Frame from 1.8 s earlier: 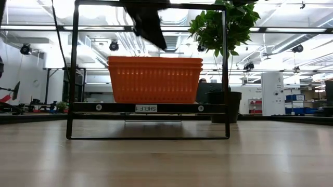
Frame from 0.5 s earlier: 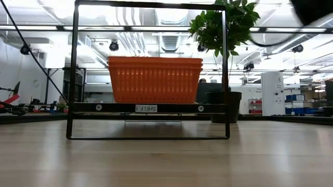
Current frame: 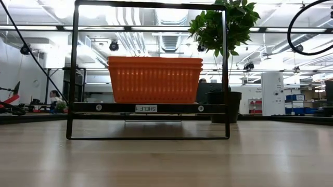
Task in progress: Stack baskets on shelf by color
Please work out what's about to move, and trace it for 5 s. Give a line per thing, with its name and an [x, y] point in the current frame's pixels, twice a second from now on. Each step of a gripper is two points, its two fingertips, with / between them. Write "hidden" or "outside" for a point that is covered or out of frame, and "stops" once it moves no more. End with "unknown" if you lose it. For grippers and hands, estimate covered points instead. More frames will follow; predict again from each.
yellow plastic basket: hidden hidden hidden hidden [331, 48] [301, 31] [237, 27] [201, 29] [182, 41] [165, 57] [158, 64]
robot's right gripper: outside outside outside outside outside [320, 13]/[320, 13] [227, 15]/[227, 15] [192, 15]/[192, 15] [168, 38]/[168, 38] [157, 58]/[157, 58] [157, 65]/[157, 65]

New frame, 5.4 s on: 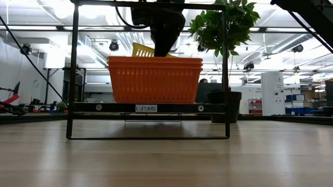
robot's left gripper: outside outside outside [113, 5]/[113, 5] [114, 8]/[114, 8] [125, 16]/[125, 16] [140, 59]/[140, 59] [134, 86]/[134, 86] stops
robot's right gripper: [157, 68]/[157, 68] [154, 67]/[154, 67] [157, 65]/[157, 65] [178, 53]/[178, 53] [190, 35]/[190, 35] outside outside [228, 4]/[228, 4] stops

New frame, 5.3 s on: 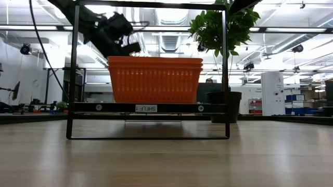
robot's left gripper: [139, 83]/[139, 83] [139, 93]/[139, 93] [126, 72]/[126, 72] [120, 93]/[120, 93] [127, 96]/[127, 96] [131, 93]/[131, 93] [127, 68]/[127, 68] [129, 32]/[129, 32] [137, 58]/[137, 58] [139, 84]/[139, 84] [138, 82]/[138, 82]
robot's right gripper: [230, 11]/[230, 11] [230, 11]/[230, 11] [232, 18]/[232, 18] [233, 23]/[233, 23] [233, 22]/[233, 22] [233, 22]/[233, 22] [231, 45]/[231, 45] [202, 64]/[202, 64] [203, 58]/[203, 58] [211, 49]/[211, 49] [212, 49]/[212, 49]

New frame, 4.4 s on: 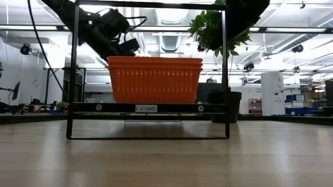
robot's left gripper: [141, 82]/[141, 82] [138, 83]/[138, 83] [141, 88]/[141, 88] [139, 88]/[139, 88] [138, 87]/[138, 87] [124, 70]/[124, 70] [108, 82]/[108, 82] [118, 82]/[118, 82] [122, 84]/[122, 84] [111, 62]/[111, 62] [90, 25]/[90, 25]
robot's right gripper: [210, 49]/[210, 49] [212, 49]/[212, 49] [212, 49]/[212, 49] [212, 50]/[212, 50] [212, 50]/[212, 50] [212, 50]/[212, 50] [216, 48]/[216, 48] [216, 48]/[216, 48] [216, 48]/[216, 48] [218, 40]/[218, 40] [217, 19]/[217, 19]

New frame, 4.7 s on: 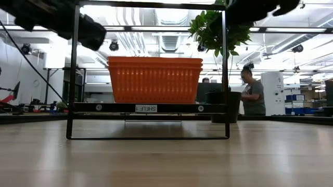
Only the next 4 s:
robot's left gripper: [103, 32]/[103, 32] [87, 22]/[87, 22] [76, 18]/[76, 18] [78, 27]/[78, 27] stops
robot's right gripper: [211, 29]/[211, 29] [233, 25]/[233, 25] [251, 29]/[251, 29] [264, 12]/[264, 12] [262, 33]/[262, 33] stops

